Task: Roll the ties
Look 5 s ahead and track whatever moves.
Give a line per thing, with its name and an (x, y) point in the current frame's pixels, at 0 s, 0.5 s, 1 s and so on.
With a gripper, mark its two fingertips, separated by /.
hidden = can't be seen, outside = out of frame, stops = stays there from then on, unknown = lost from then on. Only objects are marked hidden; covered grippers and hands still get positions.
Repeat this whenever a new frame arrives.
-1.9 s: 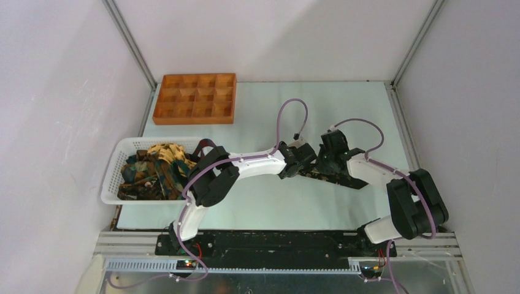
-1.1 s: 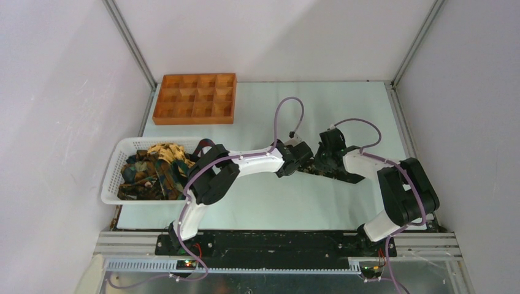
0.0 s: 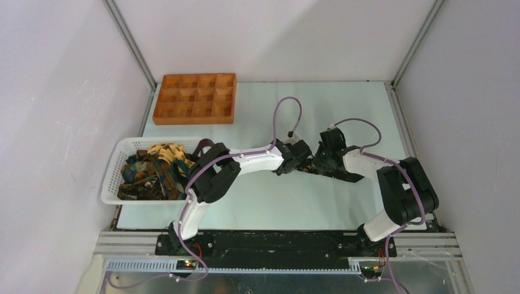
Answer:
robot's left gripper: (259, 156)/(264, 161) (261, 156)/(269, 163) (263, 158)/(272, 165) (265, 154)/(276, 161) (267, 150)/(278, 155) (218, 138)/(236, 135) (204, 144)/(223, 137) stops
robot's right gripper: (312, 166)/(312, 166) (312, 166)/(312, 166) (312, 166)/(312, 166) (313, 167)/(314, 167) (311, 159)/(318, 161) (271, 151)/(289, 143) (249, 159)/(259, 142) (256, 167)/(264, 150) (259, 164)/(263, 154) (257, 165)/(263, 152) (252, 162)/(264, 148)

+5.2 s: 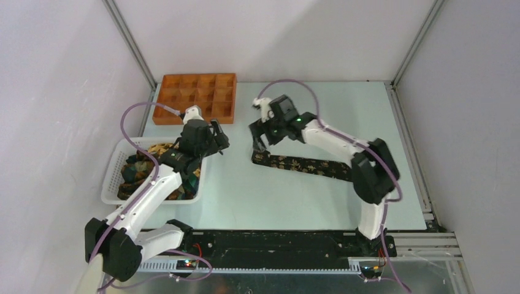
robot's left gripper: (208, 145)/(226, 138) (230, 144)/(246, 138) (240, 149)/(255, 144) (241, 152)/(257, 146) (241, 154)/(256, 148) (244, 155)/(259, 150) (251, 158)/(265, 153) (255, 159)/(265, 155) (260, 158)/(265, 156) (262, 156)/(267, 156) (257, 153)/(263, 154)
robot's right gripper: (255, 147)/(270, 138) (271, 149)/(280, 150) (266, 151)/(270, 152) (265, 152)/(268, 153) (264, 153)/(267, 154) (268, 158)/(271, 159) (269, 158)/(272, 159) (270, 159)/(274, 159) (271, 158)/(274, 159) (283, 141)/(291, 142) (300, 156)/(308, 158)

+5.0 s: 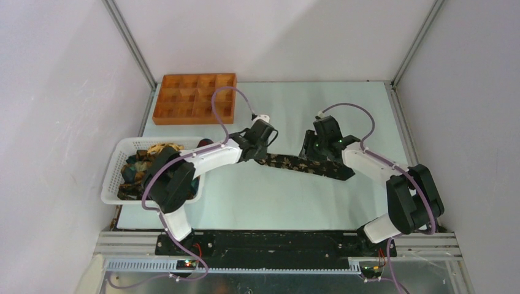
robot's left gripper: (257, 153)/(263, 153) (256, 151)/(261, 153) (258, 152)/(263, 154) (260, 153)/(265, 155) (260, 153)/(268, 158) (263, 155)/(272, 160) (267, 156)/(277, 161) (267, 155)/(281, 163) (267, 144)/(284, 151) (235, 138)/(254, 138) (237, 144)/(255, 143)
robot's right gripper: (300, 156)/(308, 158) (303, 158)/(311, 160) (305, 163)/(311, 165) (309, 167)/(312, 168) (309, 167)/(312, 168) (309, 167)/(312, 168) (309, 167)/(312, 168) (309, 166)/(312, 167) (306, 158)/(311, 160) (280, 151)/(287, 153) (266, 153)/(273, 155)

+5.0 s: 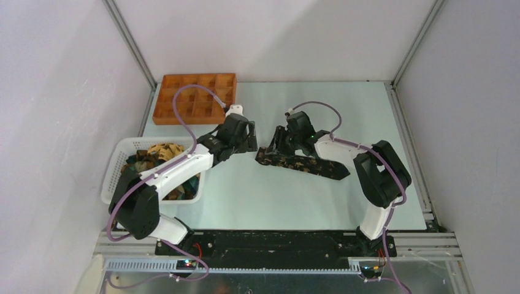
robot's left gripper: (236, 145)/(255, 143) (238, 145)/(256, 143) (244, 150)/(263, 149) (250, 156)/(269, 155) (258, 155)/(271, 154) (263, 156)/(271, 155) (263, 155)/(269, 154) (261, 152)/(267, 152) (260, 151)/(266, 151) stops
robot's right gripper: (266, 152)/(273, 155) (269, 156)/(272, 157) (271, 157)/(273, 158) (274, 157)/(276, 158) (276, 158)/(278, 158) (276, 157)/(278, 158) (288, 142)/(293, 143) (311, 160)/(314, 161) (311, 163)/(313, 164) (308, 168)/(310, 169) (317, 158)/(321, 159)

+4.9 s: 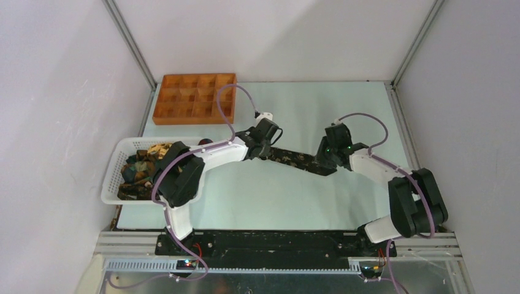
robot's left gripper: (258, 148)/(264, 149) (260, 147)/(266, 148) (260, 146)/(266, 148) (259, 146)/(265, 148) (261, 145)/(266, 147) (264, 147)/(269, 150) (266, 149)/(273, 154) (271, 150)/(280, 156) (277, 152)/(286, 157) stops
robot's right gripper: (314, 161)/(318, 162) (319, 163)/(324, 165) (322, 166)/(324, 167) (313, 179)/(315, 179) (317, 171)/(319, 172) (322, 167)/(324, 168) (323, 168)/(325, 169) (323, 168)/(326, 169) (323, 168)/(326, 169) (323, 166)/(328, 168) (323, 161)/(334, 165)

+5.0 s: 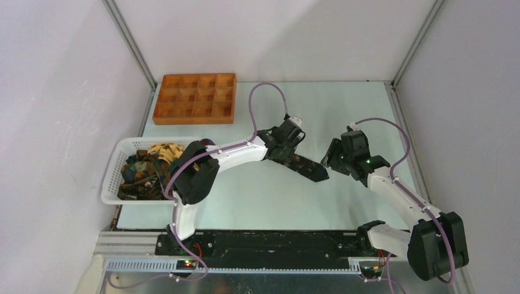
robot's left gripper: (275, 150)/(287, 155) (275, 145)/(287, 150) (258, 136)/(270, 137) (226, 142)/(239, 140) (217, 143)/(230, 140) stops
robot's right gripper: (322, 162)/(334, 166) (321, 158)/(334, 162) (308, 147)/(322, 149) (263, 138)/(279, 127) (257, 150)/(268, 135) (260, 155)/(270, 139) (262, 158)/(272, 142) (265, 156)/(270, 148) (265, 155)/(270, 148) (261, 158)/(271, 144) (258, 134)/(274, 123)

